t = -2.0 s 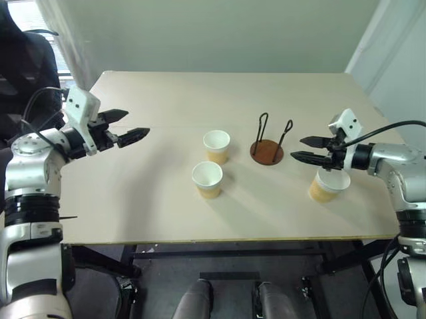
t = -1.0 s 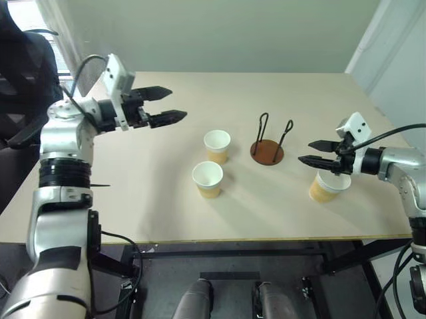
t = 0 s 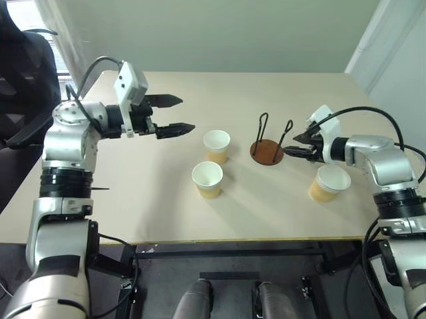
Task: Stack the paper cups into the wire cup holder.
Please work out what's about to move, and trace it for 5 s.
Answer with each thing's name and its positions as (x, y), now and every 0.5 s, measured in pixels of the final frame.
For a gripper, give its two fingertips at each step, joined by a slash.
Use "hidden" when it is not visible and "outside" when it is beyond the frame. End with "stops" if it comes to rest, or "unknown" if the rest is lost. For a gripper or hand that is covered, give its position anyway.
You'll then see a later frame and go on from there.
wire cup holder with wooden base: (269, 142) (269, 142) (269, 142) (265, 152) (263, 169) (261, 172) stops
left gripper: (183, 101)/(195, 126) (180, 101)/(193, 127) (178, 101)/(191, 126) (174, 105)/(186, 130) (174, 107)/(185, 132) (172, 120)/(178, 147) (174, 126)/(177, 153) (178, 128)/(181, 155) (187, 129)/(189, 156) (197, 128)/(198, 156) (195, 128)/(196, 156)
right gripper: (293, 138)/(282, 150) (285, 139)/(277, 145) (276, 140)/(274, 143) (275, 148)/(273, 151) (272, 163)/(270, 166) (272, 166)/(270, 169) (273, 167)/(271, 171) (288, 157)/(284, 172) (311, 153)/(306, 172) (332, 170)/(332, 194) (326, 179)/(328, 203)

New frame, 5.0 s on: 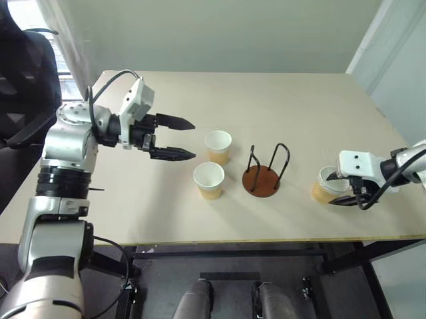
ribbed tan and white paper cup: (331, 185) (331, 185) (317, 161) (304, 137) (288, 117) (284, 126) (283, 134) (282, 138) (275, 150) (265, 167) (266, 167)
left gripper: (195, 128)/(196, 156) (194, 128)/(194, 156) (195, 130)/(195, 158) (197, 132)/(195, 160) (198, 134)/(196, 162) (198, 135)/(196, 162) (197, 135)/(196, 163) (197, 135)/(195, 163) (196, 135)/(195, 163) (193, 128)/(190, 156) (185, 110)/(178, 142)
right gripper: (326, 179)/(328, 203) (331, 188)/(329, 195) (320, 164)/(316, 173) (308, 141)/(302, 150) (295, 120)/(287, 131) (291, 129)/(284, 139) (290, 136)/(283, 147) (290, 141)/(283, 152) (284, 138)/(281, 156) (281, 130)/(282, 155) (300, 121)/(294, 142)

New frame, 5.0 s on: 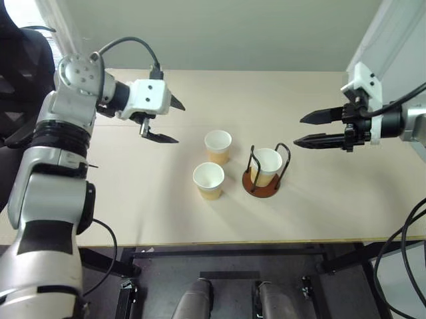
tan and white paper cup: (217, 147) (219, 146) (219, 146) (219, 146) (219, 146) (217, 146) (216, 146) (211, 132) (234, 118) (265, 114) (272, 124)
left gripper: (185, 110)/(178, 142) (198, 120)/(186, 148) (214, 128)/(196, 153) (214, 134)/(197, 154) (217, 140)/(201, 155) (213, 143)/(203, 152) (209, 146)/(206, 150) (203, 133)/(200, 137) (226, 120)/(222, 125) (255, 115)/(251, 120) (262, 123)/(258, 128)
right gripper: (300, 121)/(294, 142) (303, 126)/(298, 147) (309, 130)/(305, 152) (309, 130)/(304, 152) (308, 130)/(304, 152) (307, 126)/(303, 148) (306, 122)/(303, 145) (314, 121)/(312, 146) (317, 123)/(316, 149) (319, 127)/(319, 152) (321, 132)/(320, 156)

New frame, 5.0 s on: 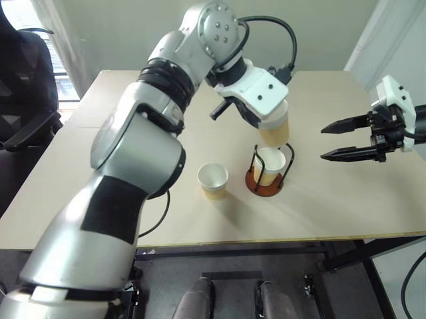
tan and white paper cup: (272, 124) (275, 133) (274, 151) (272, 162) (272, 162) (272, 162) (272, 162) (272, 162) (272, 162) (272, 162) (276, 164)
tan and white paper cup: (214, 180) (214, 180) (214, 180) (214, 180) (214, 180) (214, 180) (214, 180) (214, 180) (214, 180) (208, 178) (219, 132)
left gripper: (262, 123)/(258, 128) (265, 133)/(261, 138) (272, 131)/(253, 148) (267, 124)/(240, 150) (214, 144)/(190, 171) (209, 159)/(182, 184) (211, 167)/(183, 186) (212, 174)/(184, 190) (214, 179)/(195, 192) (202, 180)/(198, 184) (212, 137)/(208, 142)
right gripper: (321, 132)/(320, 156) (321, 133)/(320, 158) (320, 135)/(320, 159) (322, 132)/(320, 158) (324, 121)/(323, 150) (320, 120)/(322, 150) (319, 124)/(322, 153) (319, 124)/(322, 153) (318, 124)/(321, 154) (322, 123)/(324, 152) (323, 126)/(325, 152)

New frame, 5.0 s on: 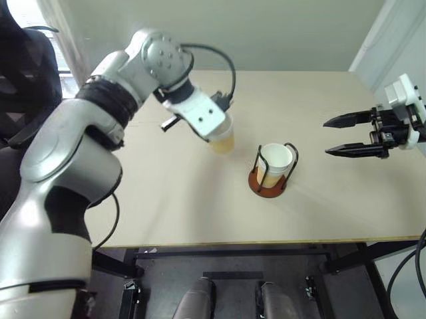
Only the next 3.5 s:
tan and white paper cup: (219, 132) (243, 127) (267, 125) (278, 128) (280, 136) (278, 142) (276, 159) (274, 158)
left gripper: (212, 137)/(208, 142) (236, 132)/(232, 137) (258, 130)/(255, 135) (268, 132)/(264, 137) (270, 141)/(266, 146) (268, 144)/(264, 148) (257, 122)/(244, 146) (228, 99)/(227, 129)
right gripper: (323, 126)/(325, 152) (328, 127)/(330, 152) (335, 128)/(337, 154) (339, 129)/(340, 155) (339, 130)/(341, 156) (341, 131)/(341, 158) (337, 130)/(336, 155) (332, 127)/(328, 149)

